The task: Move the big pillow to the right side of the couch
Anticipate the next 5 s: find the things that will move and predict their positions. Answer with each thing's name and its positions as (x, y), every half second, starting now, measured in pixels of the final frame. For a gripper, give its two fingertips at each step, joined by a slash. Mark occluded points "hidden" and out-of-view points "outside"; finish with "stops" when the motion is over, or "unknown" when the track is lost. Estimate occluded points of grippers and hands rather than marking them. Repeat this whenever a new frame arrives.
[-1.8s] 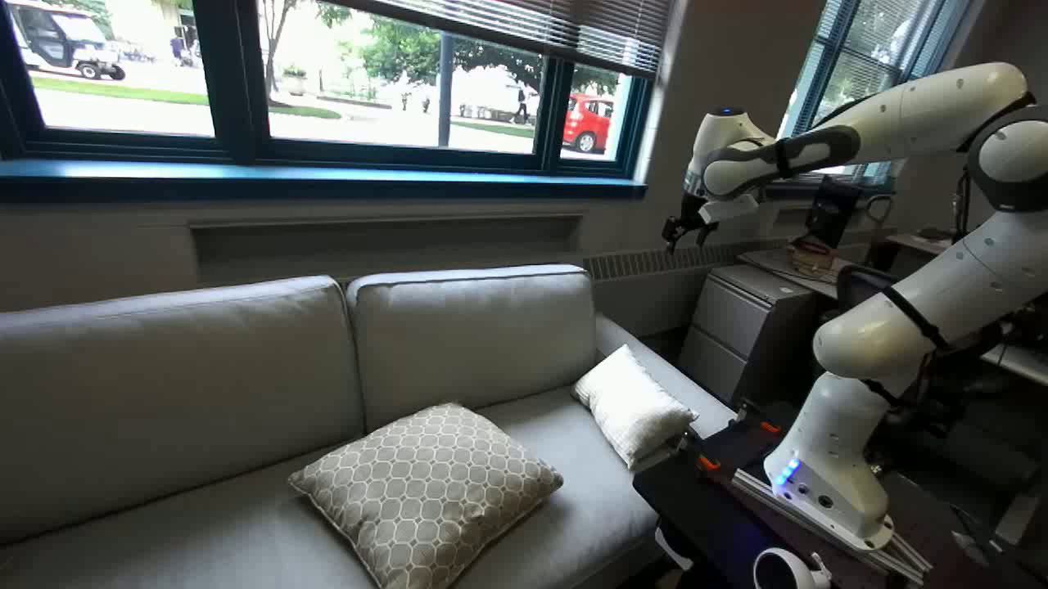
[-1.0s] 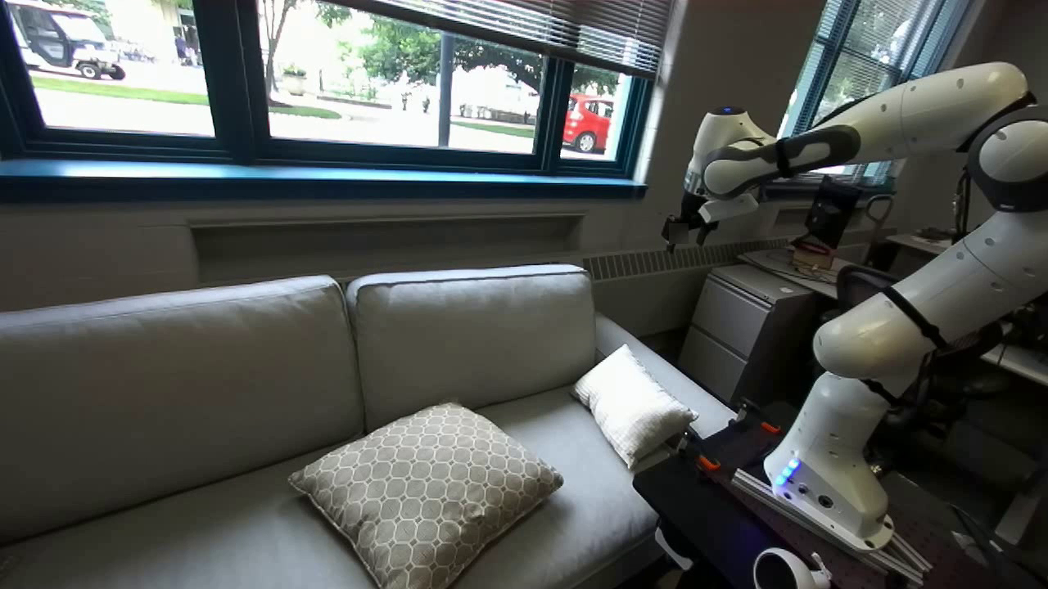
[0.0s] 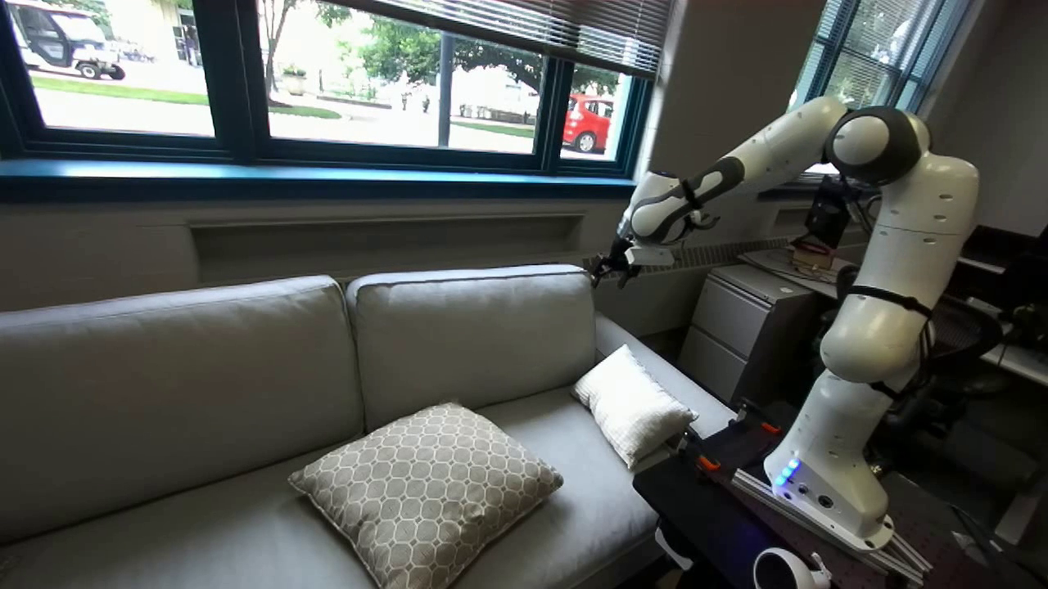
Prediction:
gripper: (620, 285)/(596, 285) (585, 319)/(562, 319) (578, 328)/(556, 328) (578, 329)/(556, 329) (550, 353)/(531, 353) (530, 384)/(513, 381) (521, 404)/(504, 397) (522, 420)/(503, 410) (531, 441)/(507, 439) (532, 461)/(504, 462) (537, 481)/(509, 477)

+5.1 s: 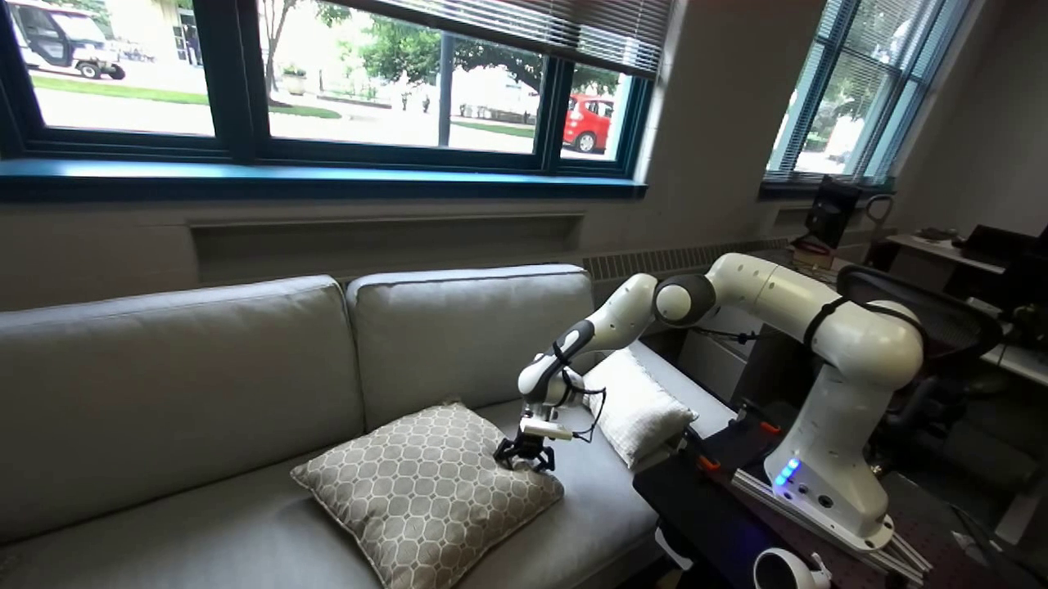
gripper: (534, 482)/(508, 478) (518, 482)/(508, 480) (511, 470)/(511, 470) (524, 433)/(524, 433) (558, 405)/(550, 407) (564, 409)/(543, 412) (553, 437)/(532, 437) (541, 458)/(525, 448) (529, 457)/(518, 441) (541, 476)/(528, 462) (538, 479)/(525, 467)

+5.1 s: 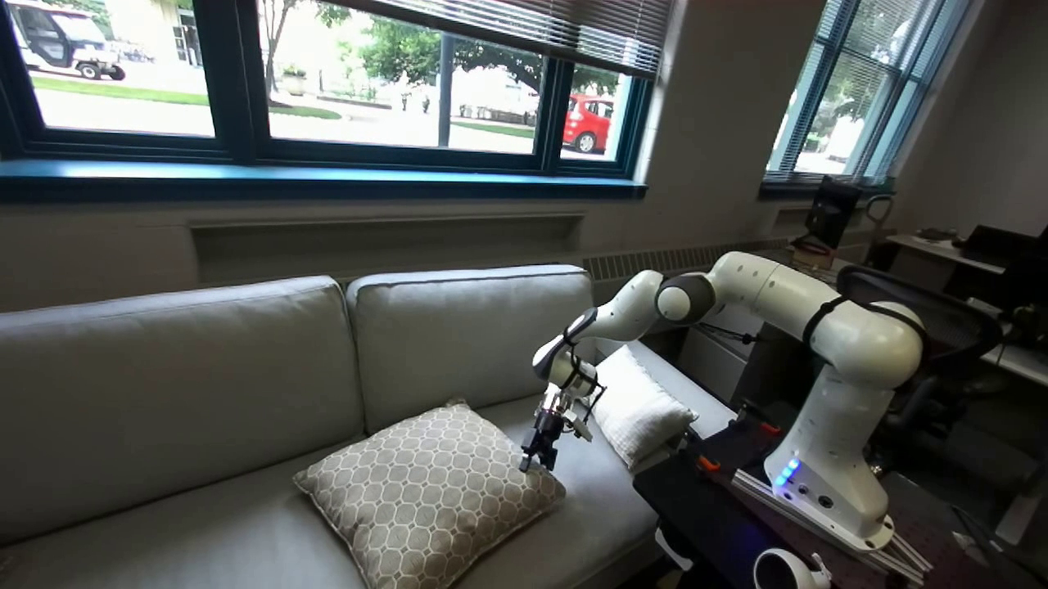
big patterned beige pillow: (427, 492) (427, 491) (426, 490) (437, 486) (456, 480) (489, 469) (548, 448) (596, 429) (609, 412) (605, 402) (610, 388)
gripper: (538, 480)/(525, 469) (533, 479)/(527, 476) (526, 464)/(524, 463) (526, 438)/(523, 438) (537, 429)/(534, 430) (577, 420)/(574, 421) (629, 399)/(626, 399) (673, 378)/(670, 378) (667, 352)/(663, 351) (653, 340)/(650, 339) (659, 331)/(655, 329)

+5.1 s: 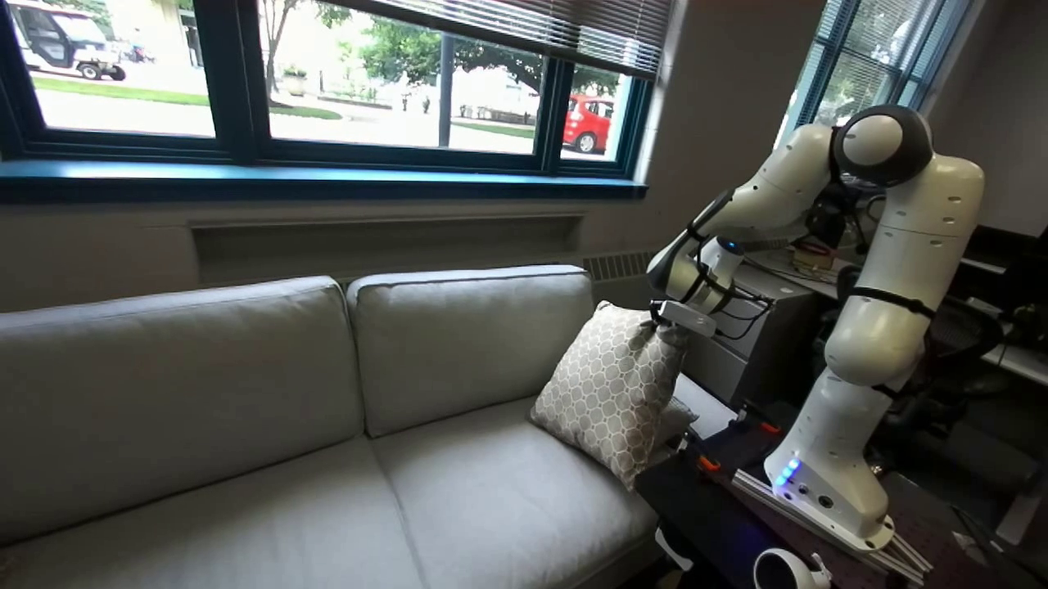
big patterned beige pillow: (611, 386) (600, 371) (596, 369) (593, 372) (596, 380) (600, 385) (604, 389) (611, 389) stops
gripper: (657, 329)/(654, 327) (641, 308)/(638, 307) (631, 297)/(627, 295) (622, 315)/(619, 314) (626, 338)/(623, 336) (634, 356)/(631, 354) (654, 370)/(651, 368) (673, 376)/(670, 374) (687, 378)/(672, 371) (703, 367)/(675, 357) (706, 359)/(676, 350)

